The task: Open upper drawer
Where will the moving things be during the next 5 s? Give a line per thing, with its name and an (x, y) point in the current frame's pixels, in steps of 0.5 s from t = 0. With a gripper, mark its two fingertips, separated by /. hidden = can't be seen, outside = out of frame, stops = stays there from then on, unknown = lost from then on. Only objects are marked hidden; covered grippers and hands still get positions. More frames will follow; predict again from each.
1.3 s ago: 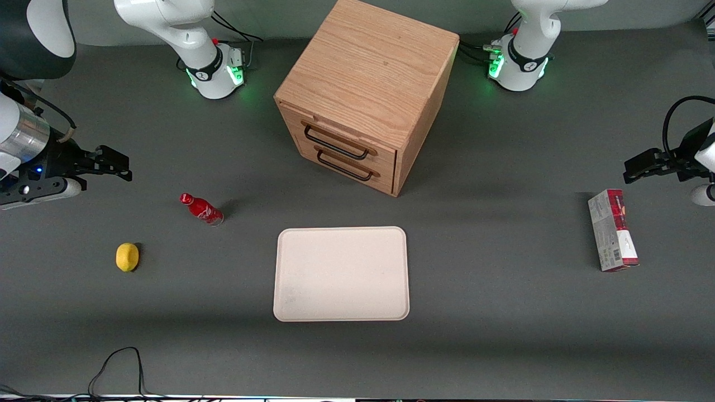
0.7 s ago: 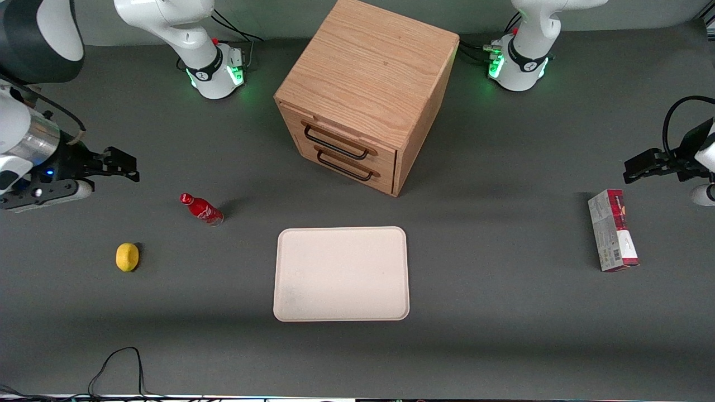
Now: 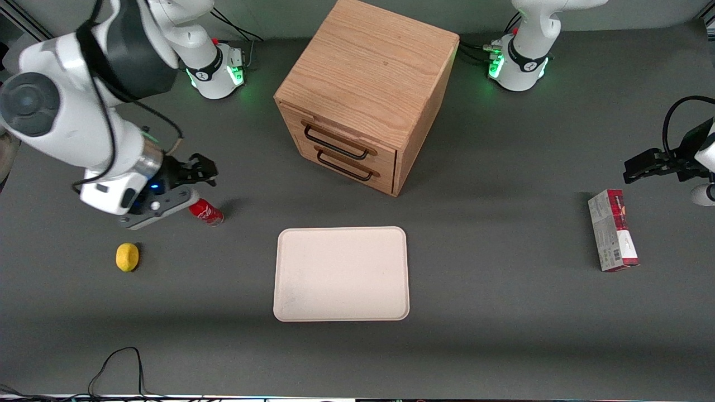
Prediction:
gripper: (172, 201)/(211, 183) (214, 196)/(250, 175) (243, 187)/(275, 164) (273, 177)/(302, 151) (300, 173)/(324, 145) (317, 176)/(335, 144) (319, 178)/(336, 146) (321, 179)/(337, 147) stops

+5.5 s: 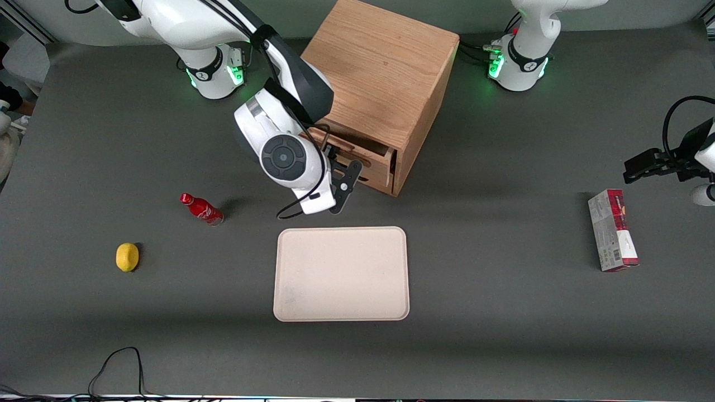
wooden upper drawer with black handle: (353, 106) (349, 114) (345, 122) (341, 130) (337, 136) (334, 142) (331, 147) (327, 155) (323, 162) (319, 168) (317, 173)
gripper: (317, 191)/(332, 161) (310, 199)/(327, 168) (308, 207)/(325, 176) (303, 216)/(321, 186) (298, 222)/(317, 192) (290, 227)/(310, 198) (287, 233)/(307, 204) (282, 240)/(302, 212) (276, 247)/(297, 220) (270, 254)/(292, 227) (267, 259)/(289, 232)

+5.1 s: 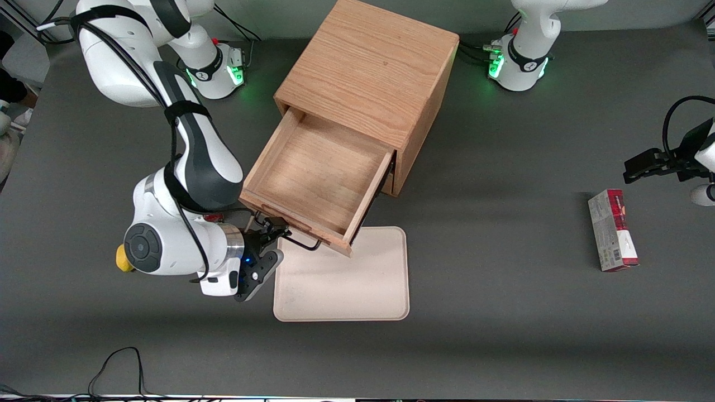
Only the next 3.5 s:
gripper: (266, 260)/(289, 233) (264, 263)/(287, 236) (260, 267)/(282, 240) (257, 268)/(279, 242) (253, 261)/(276, 235) (223, 254)/(247, 226) (151, 227)/(183, 200) (112, 185)/(148, 174)

